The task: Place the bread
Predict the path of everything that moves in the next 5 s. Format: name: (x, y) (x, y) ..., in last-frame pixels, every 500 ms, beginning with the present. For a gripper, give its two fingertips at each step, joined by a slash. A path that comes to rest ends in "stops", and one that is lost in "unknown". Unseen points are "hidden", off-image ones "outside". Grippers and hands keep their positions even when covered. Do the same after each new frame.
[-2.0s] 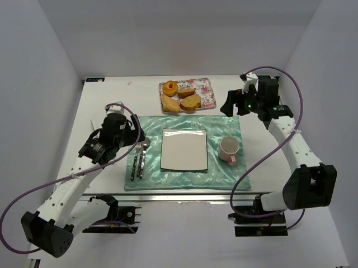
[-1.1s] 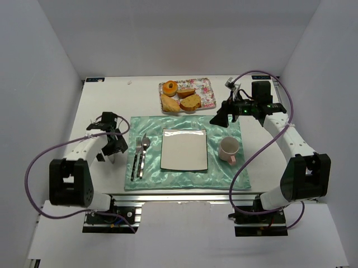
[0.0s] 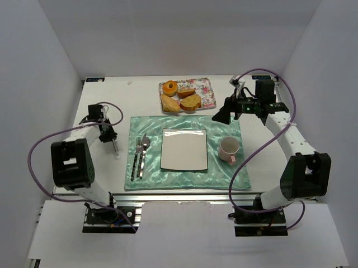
metal tongs: (111, 135) (148, 105) (157, 104) (154, 105) (156, 108) (157, 104) (157, 125) (156, 144) (155, 138) (159, 113) (168, 105)
pointed bread piece: (169, 104) (169, 104) (171, 105) (170, 104) (171, 102) (172, 96) (176, 119) (177, 140) (177, 144) stops
robot's left gripper: (113, 139)/(115, 138) (146, 110)/(152, 108) (152, 112)/(158, 108) (148, 113)/(155, 109) (154, 118)/(159, 114) (156, 112)/(159, 110) (153, 127)/(156, 125) (151, 152)/(157, 150) (145, 141)/(154, 139) (155, 119)/(162, 117) (163, 105)/(170, 103)
robot's right gripper: (212, 118)/(219, 111) (214, 117)/(221, 110) (217, 119)/(224, 113) stops

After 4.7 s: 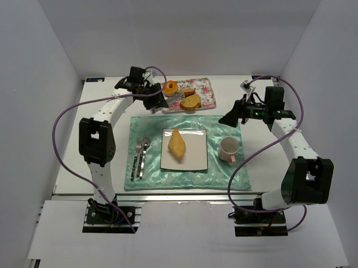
metal tongs: (167, 103) (168, 106) (170, 107) (170, 109) (166, 128) (167, 147) (166, 140) (169, 120) (172, 107) (174, 101) (172, 103)
large seeded bread slice: (191, 102) (191, 102) (192, 102) (194, 103) (196, 122) (197, 146) stops
robot's left gripper: (162, 109)/(168, 107) (164, 109)/(170, 107) (168, 114)/(170, 113) (169, 111)/(171, 110) (163, 135)/(165, 135) (159, 155)/(166, 155) (158, 144)/(165, 145) (164, 127)/(170, 126) (170, 114)/(174, 108) (173, 107)/(175, 101) (172, 110)/(174, 102)

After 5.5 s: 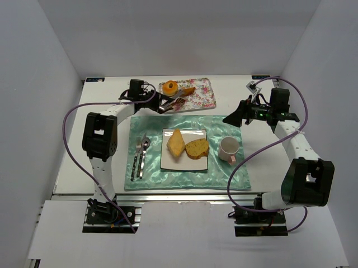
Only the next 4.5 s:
metal tongs: (172, 102) (171, 100) (170, 100) (167, 120) (162, 147) (164, 147) (160, 145) (141, 135) (113, 131) (102, 137)
small bread slice: (187, 92) (187, 91) (189, 91) (191, 111) (192, 140) stops
robot's left gripper: (173, 108)/(174, 100) (172, 104)/(173, 97) (173, 101)/(174, 97) (169, 116)/(170, 113) (159, 155)/(161, 152) (158, 157)/(164, 150) (158, 152)/(161, 149) (142, 140)/(144, 138) (108, 143)/(110, 142) (97, 142)/(109, 139)

